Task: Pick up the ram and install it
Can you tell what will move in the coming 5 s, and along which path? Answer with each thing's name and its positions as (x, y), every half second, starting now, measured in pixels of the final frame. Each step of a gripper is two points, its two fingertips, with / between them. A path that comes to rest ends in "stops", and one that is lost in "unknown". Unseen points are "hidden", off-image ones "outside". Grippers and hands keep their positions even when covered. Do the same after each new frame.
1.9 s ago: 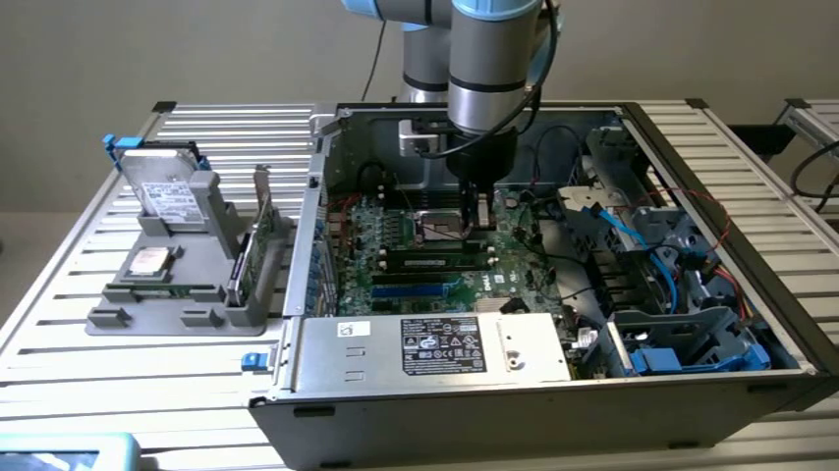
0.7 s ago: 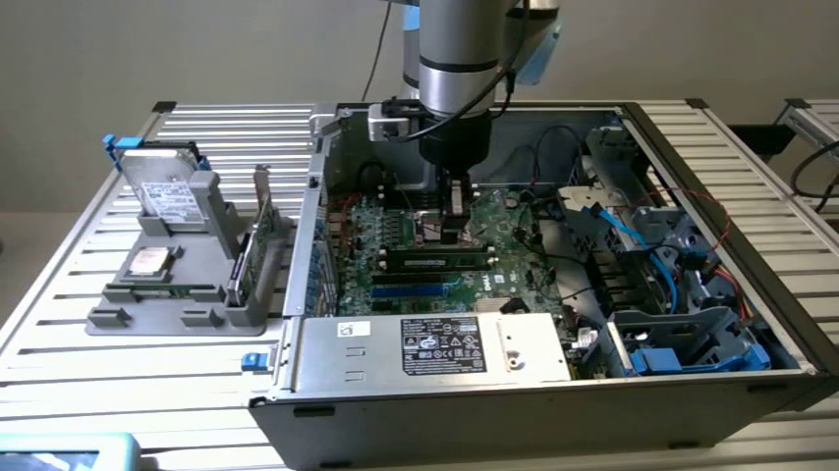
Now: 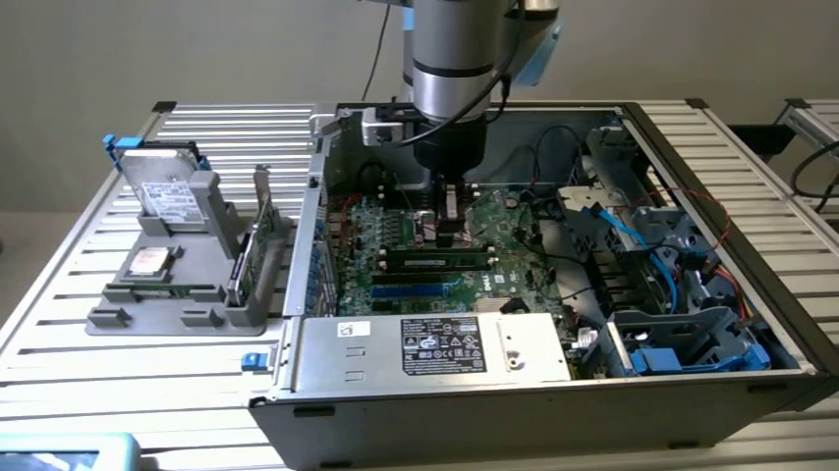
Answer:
gripper: (443, 245)/(443, 245) (438, 245)/(438, 245) (435, 246)/(435, 246) (432, 245)/(432, 246) (427, 246)/(427, 246) (424, 248)/(424, 248) stops

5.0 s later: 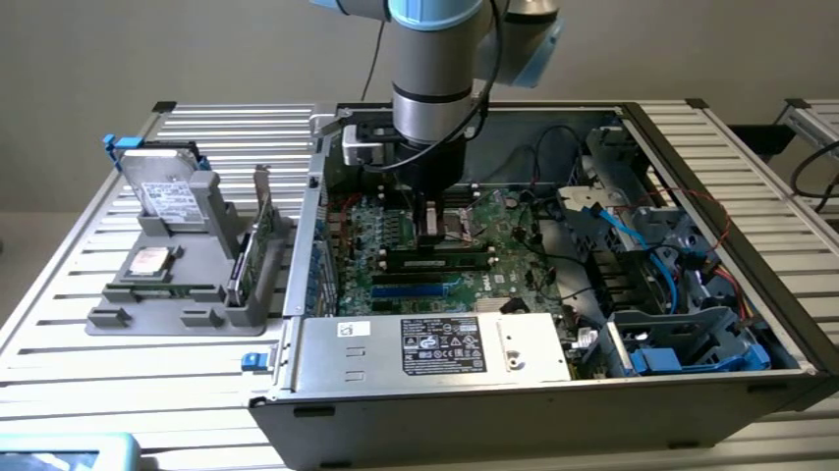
gripper: (425, 253)/(425, 253) (425, 253)/(425, 254) (425, 254)/(425, 254) (425, 254)/(425, 255) (426, 253)/(426, 253) (430, 249)/(430, 249) (440, 247)/(440, 247) (448, 244)/(448, 245) stops

